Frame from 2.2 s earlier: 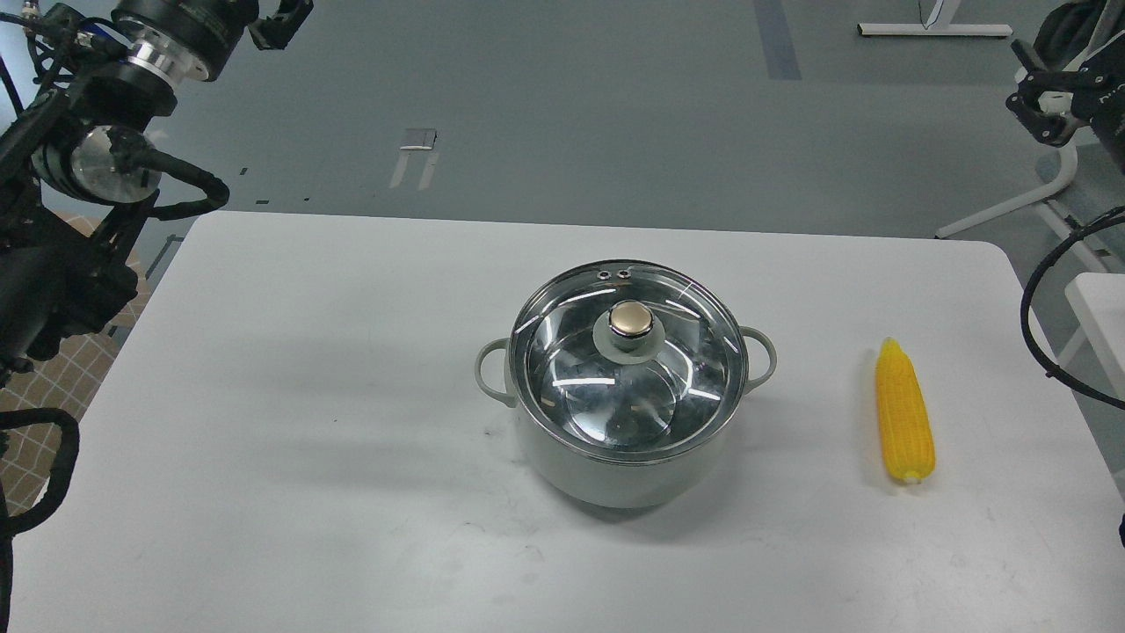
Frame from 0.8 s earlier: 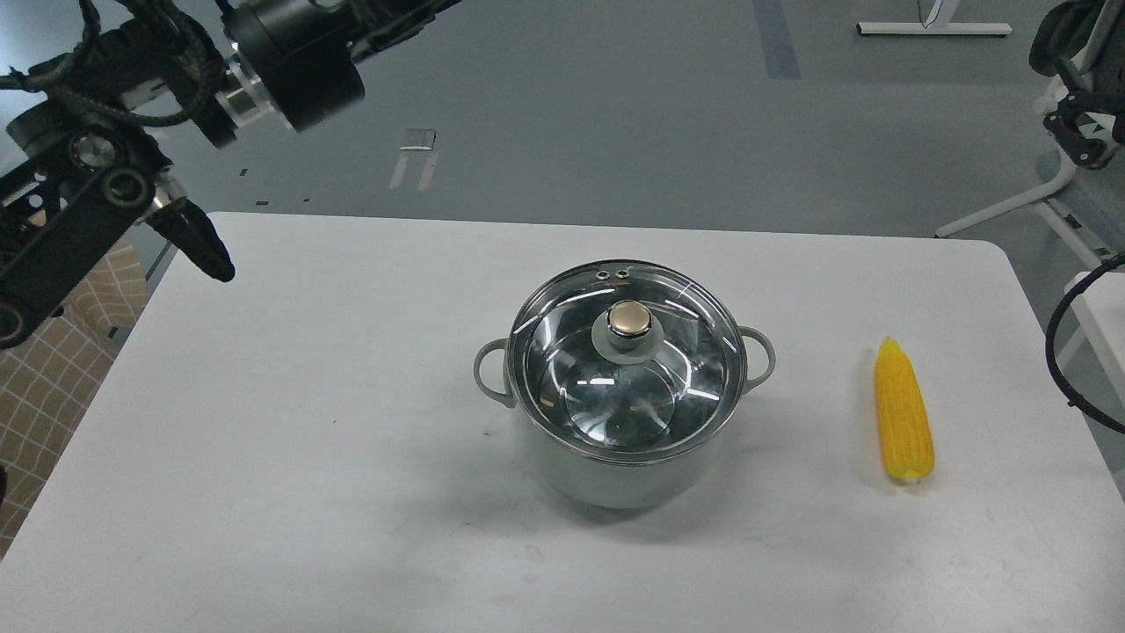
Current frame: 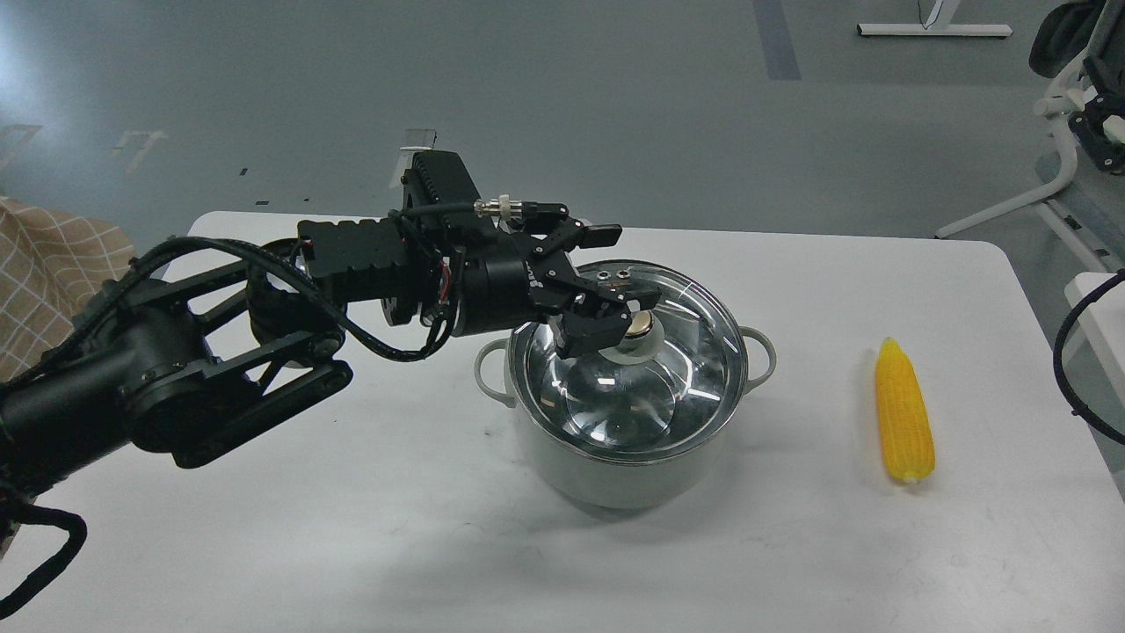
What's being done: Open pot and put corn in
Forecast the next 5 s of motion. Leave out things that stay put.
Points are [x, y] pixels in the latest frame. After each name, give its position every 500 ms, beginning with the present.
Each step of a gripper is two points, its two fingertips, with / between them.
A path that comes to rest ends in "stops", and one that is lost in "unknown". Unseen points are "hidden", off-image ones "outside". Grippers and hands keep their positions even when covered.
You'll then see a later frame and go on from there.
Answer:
glass pot lid with brass knob: [628, 357] [628, 356] [628, 353] [599, 340] [512, 297] [424, 254] [301, 317] [262, 364] [263, 381] [264, 387] [259, 394]
robot's left gripper: [655, 301]/[618, 245] [641, 333]/[607, 284] [648, 338]/[615, 291] [646, 336]/[626, 309] [640, 293]/[619, 265] [440, 224]/[414, 199] [309, 300]/[282, 283] [262, 338]/[234, 330] [270, 351]/[240, 343] [270, 363]/[234, 353] [267, 368]/[214, 356]
robot's right gripper: outside/[1091, 56] outside/[1084, 55] outside/[1082, 60] outside/[1082, 60] outside/[1080, 60] outside/[1075, 67] outside/[1042, 97] outside/[1041, 97] outside/[1039, 99] outside/[1022, 109] [1123, 37]/[1022, 112]

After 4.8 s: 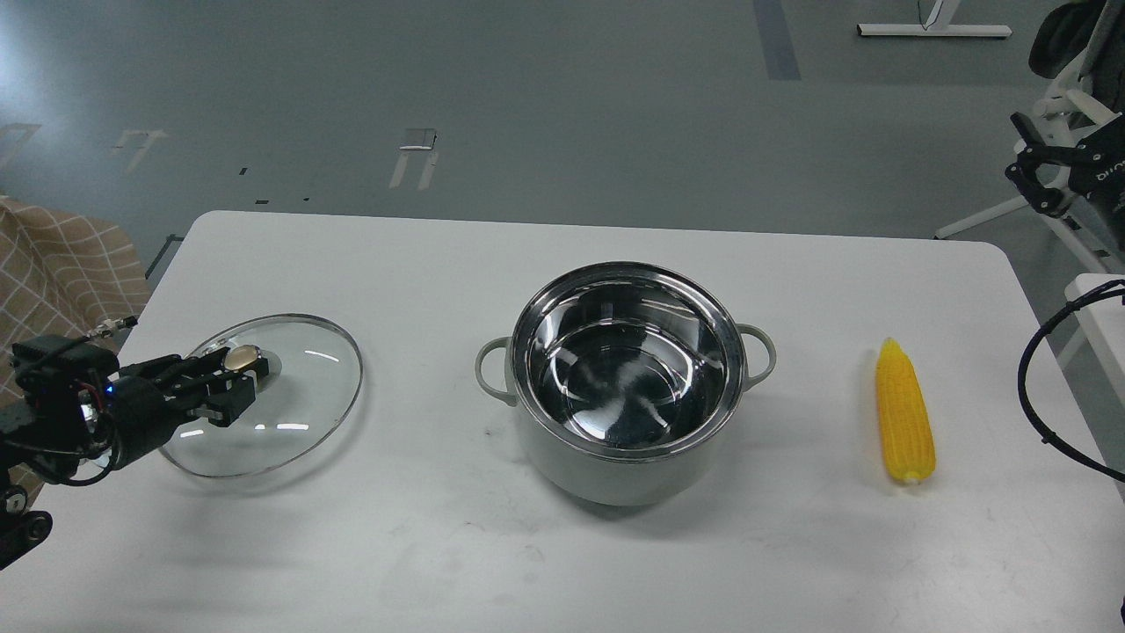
yellow corn cob: [903, 413] [903, 413] [903, 413] [903, 413] [903, 413] [903, 413] [903, 413] [903, 413] [903, 413] [910, 396] [891, 269]
robot's left gripper: [269, 370]/[219, 358] [268, 369]/[214, 357] [267, 371]/[208, 360] [275, 370]/[245, 363] [280, 373]/[229, 362] [260, 185]/[213, 194] outside outside outside outside outside
robot's right gripper: [1121, 38]/[1019, 112] [1123, 37]/[1021, 112] [1121, 46]/[1020, 120] [1123, 41]/[1021, 115] [1123, 44]/[1022, 117] outside/[1070, 114] outside/[1123, 152] [945, 268]/[1022, 282] [869, 414]/[931, 412] [906, 402]/[906, 402] [894, 268]/[894, 268]

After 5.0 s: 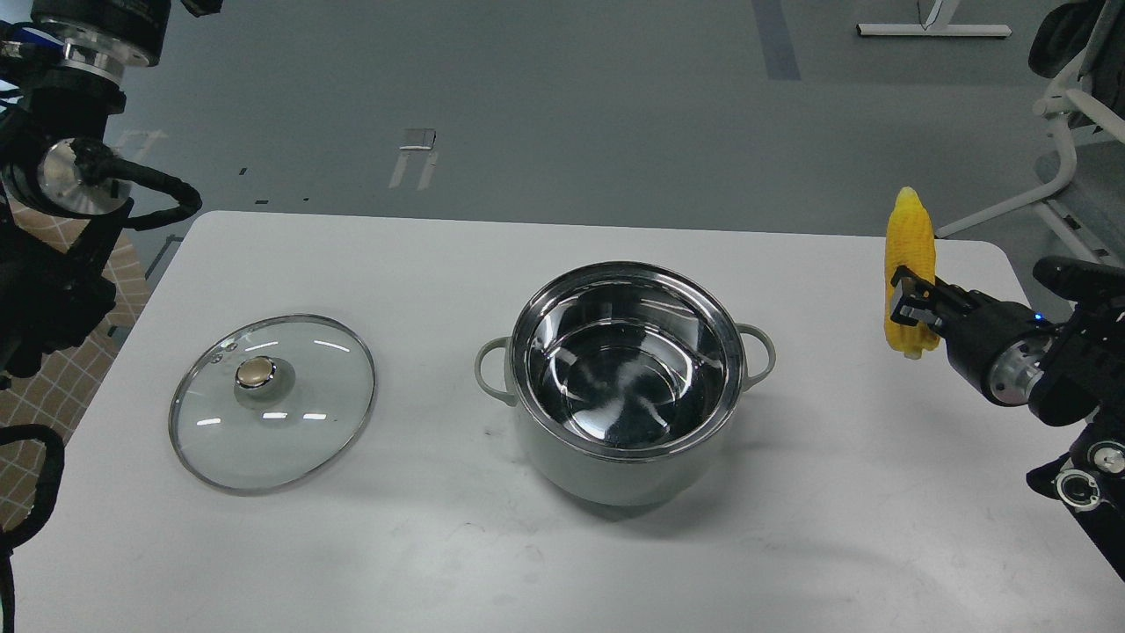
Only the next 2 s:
yellow corn cob: [909, 274] [697, 213] [667, 276] [639, 340] [617, 389]
robot's right gripper: [905, 281]/[905, 281] [694, 218]/[694, 218] [639, 320]/[655, 323] [631, 320]/[684, 329] [684, 188]/[731, 214]

